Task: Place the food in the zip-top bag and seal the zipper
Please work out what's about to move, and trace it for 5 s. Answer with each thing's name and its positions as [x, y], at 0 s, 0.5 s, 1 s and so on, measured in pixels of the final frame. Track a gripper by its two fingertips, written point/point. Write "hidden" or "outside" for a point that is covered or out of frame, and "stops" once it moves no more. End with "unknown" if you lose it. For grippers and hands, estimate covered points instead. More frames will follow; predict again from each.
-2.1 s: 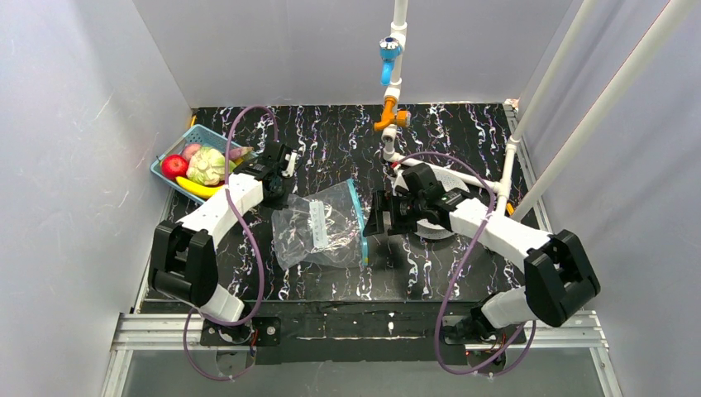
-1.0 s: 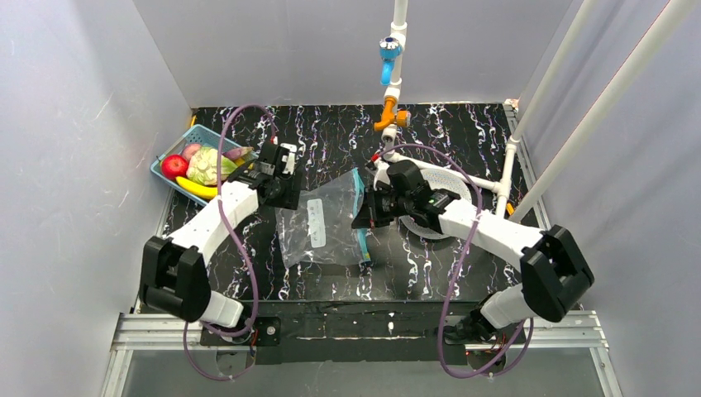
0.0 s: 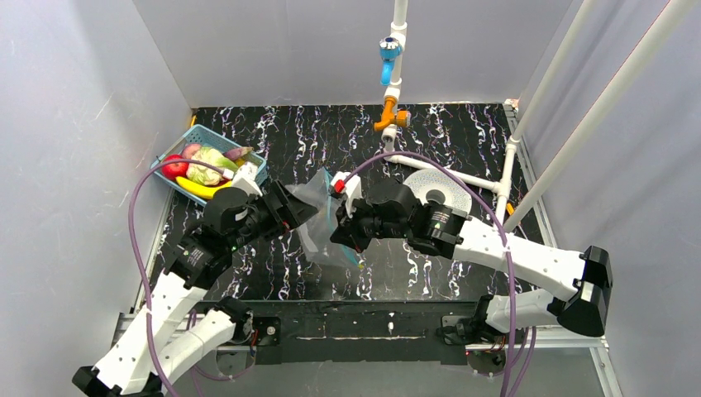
clear zip-top bag with blue zipper: [328, 222] [312, 241] [313, 246] [323, 259] [326, 261] [326, 258] [324, 258] [322, 254] [324, 250] [326, 245] [326, 238]
robot's left gripper: [295, 219]/[316, 208] [314, 216]/[334, 214] [319, 215]/[324, 215] [311, 218]/[312, 218] [341, 240]/[365, 245] [353, 252]/[377, 265] [346, 256]/[363, 265] [350, 262]/[351, 263] [346, 250]/[348, 250] [335, 242]/[336, 242] [337, 239]/[339, 239]
robot's right gripper: [331, 236]/[331, 236] [326, 243]/[326, 243] [325, 242]/[327, 239] [332, 233]/[353, 212] [390, 229]/[415, 227] [430, 220]/[457, 230] [422, 222]/[448, 232] [416, 225]/[441, 234] [397, 230]/[420, 235] [358, 243]/[375, 241] [338, 250]/[355, 247]

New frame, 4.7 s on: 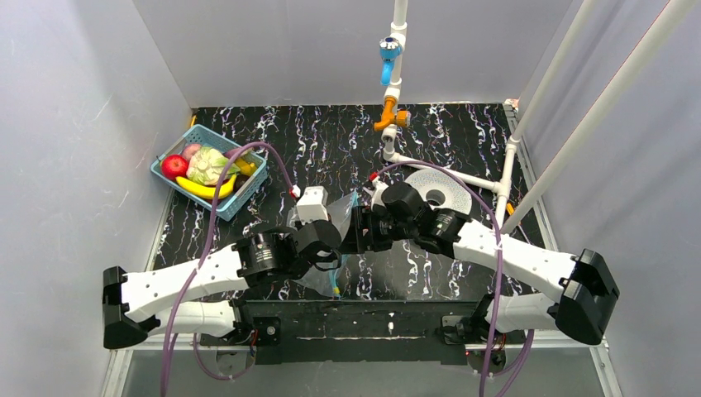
clear zip-top bag with blue zipper: [326, 243] [326, 235] [325, 226] [328, 228] [335, 223] [346, 218] [372, 216] [361, 223] [355, 229] [350, 232] [350, 232]
robot's left gripper: [337, 239]/[339, 239] [332, 236]/[334, 236] [316, 234]/[324, 234] [320, 234]/[324, 234] [322, 235]/[323, 235] [330, 227]/[331, 227] [353, 222]/[355, 222] [321, 236]/[338, 233] [280, 227]/[312, 222] [224, 207]/[257, 191] [188, 192]/[208, 169]
robot's right gripper: [339, 249]/[356, 247] [352, 251]/[352, 251] [347, 233]/[347, 233] [342, 232]/[342, 232] [342, 221]/[350, 215] [364, 206]/[364, 206] [385, 208]/[385, 208] [359, 222]/[359, 222] [343, 231]/[343, 231] stops

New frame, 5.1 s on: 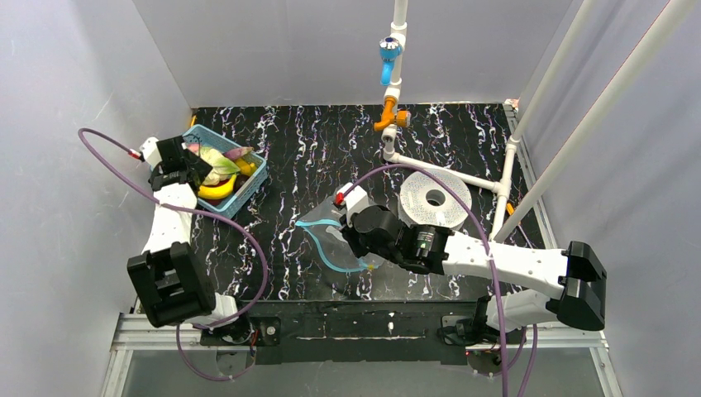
clear zip-top bag with blue zipper: [349, 232] [347, 234] [347, 234] [347, 234] [344, 238] [334, 246] [323, 253] [323, 251] [324, 247] [317, 242] [328, 231]
long yellow banana: [207, 190] [207, 190] [208, 190] [207, 189] [228, 188] [258, 205] [288, 222] [290, 226] [323, 247] [309, 251] [327, 237]
robot's left gripper: [185, 190]/[200, 171] [187, 192]/[197, 180] [185, 188]/[192, 181] [178, 180]/[185, 173] [221, 183]/[229, 179] [273, 207]/[279, 209] [272, 202]/[279, 206] [277, 204]/[283, 208] [266, 203]/[285, 208] [243, 216]/[266, 206] [227, 208]/[253, 193]
robot's right gripper: [343, 234]/[343, 234] [342, 236]/[342, 236] [342, 237]/[342, 237] [342, 236]/[342, 236] [338, 240]/[338, 240] [320, 240]/[320, 240] [308, 251]/[308, 251] [309, 244]/[309, 244] [312, 236]/[312, 236] [319, 230]/[319, 230] [334, 223]/[334, 223]

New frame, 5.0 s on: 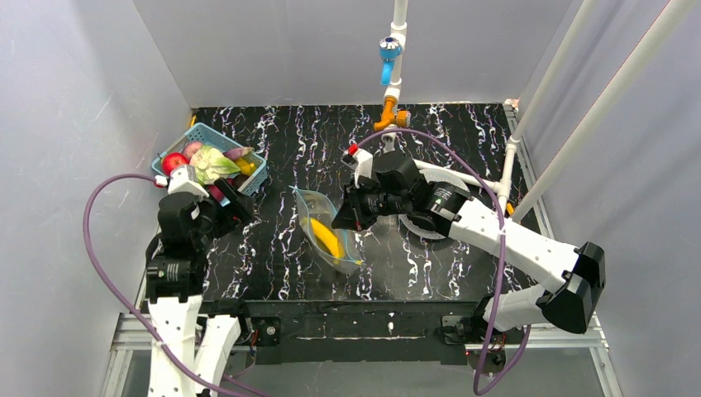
clear zip-top bag with blue zipper: [328, 231] [340, 227] [341, 227] [341, 227] [340, 227] [340, 227] [340, 224] [335, 223] [328, 223] [322, 223] [322, 223]
long yellow banana: [326, 237] [340, 233] [341, 232] [341, 232] [341, 230] [341, 230] [341, 229] [335, 228] [327, 228] [318, 228] [319, 227]
short curved yellow banana: [241, 167] [241, 167] hidden hidden hidden [221, 147] [267, 169] [285, 186] [292, 199] [297, 210] [304, 208]
robot's left gripper: [225, 213]/[252, 198] [234, 190]/[259, 179] [234, 167]/[254, 162] [244, 164]/[252, 163] [246, 163]/[248, 162] [220, 148]/[223, 148] [263, 183]/[265, 183] [280, 215]/[281, 215] [283, 222]/[284, 222] [279, 206]/[280, 205] [298, 206]/[300, 205]
robot's right gripper: [332, 224]/[332, 224] [338, 224]/[338, 224] [339, 224]/[339, 224] [337, 226]/[337, 226] [337, 227]/[337, 227] [336, 227]/[336, 227] [330, 224]/[330, 224] [329, 219]/[329, 219] [323, 213]/[323, 213] stops

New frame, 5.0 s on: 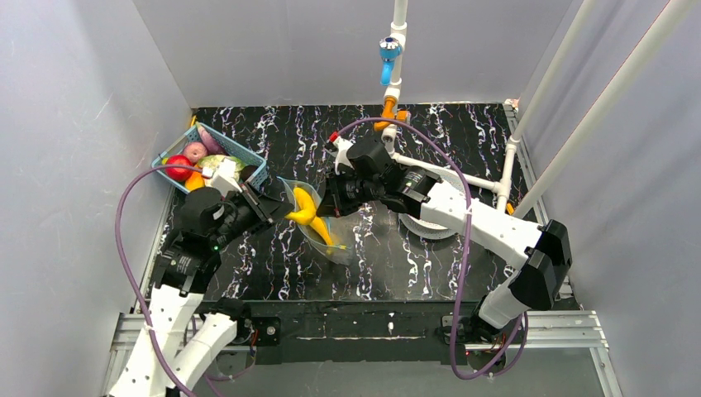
short curved yellow banana: [303, 207] [312, 222] [314, 227] [315, 230] stops
robot's left gripper: [292, 206]/[293, 205] [297, 207]/[310, 201] [279, 213]/[301, 205] [217, 217]/[253, 206] [202, 201]/[237, 184] [206, 193]/[231, 178] [220, 195]/[237, 187] [227, 202]/[248, 192] [237, 197]/[248, 192] [227, 190]/[238, 185] [226, 183]/[237, 178]
robot's right gripper: [317, 212]/[317, 212] [317, 212]/[317, 212] [317, 212]/[317, 212] [319, 216]/[319, 216] [321, 216]/[321, 216] [320, 219]/[320, 219] stops

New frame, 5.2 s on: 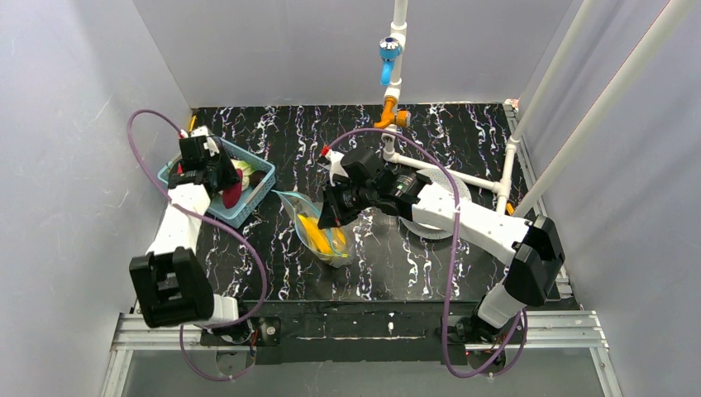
clear zip-top bag with blue zipper: [320, 228] [321, 227] [323, 226] [322, 227] [327, 232] [320, 226] [319, 224] [319, 220] [316, 206] [325, 216] [326, 223]
long yellow banana: [331, 232] [329, 234] [334, 232] [339, 234] [352, 241] [327, 234] [321, 232] [321, 232] [317, 228] [329, 239] [336, 231]
short curved yellow banana: [314, 235] [316, 235] [319, 234] [324, 237] [337, 240] [315, 232] [311, 229] [312, 231] [306, 230] [317, 238] [322, 225]
purple sweet potato: [232, 189] [259, 179] [299, 192] [302, 210] [302, 213] [318, 239] [325, 249] [325, 246] [321, 235] [326, 233] [330, 233]
robot's left gripper: [226, 182]/[237, 177] [249, 175]/[256, 169] [294, 188]/[294, 180] [293, 208]/[293, 199] [295, 211]/[295, 196] [291, 213]/[296, 194] [282, 212]/[291, 200] [311, 222]/[318, 217] [312, 203]/[313, 203] [312, 200]/[313, 199] [306, 218]/[306, 217]
robot's right gripper: [319, 225]/[319, 225] [321, 221]/[321, 221] [316, 215]/[316, 215] [318, 210]/[318, 210] [316, 209]/[316, 209] [320, 211]/[320, 211] [321, 213]/[321, 213] [321, 213]/[321, 213] [333, 191]/[333, 191] [335, 205]/[335, 205] [339, 208]/[339, 208]

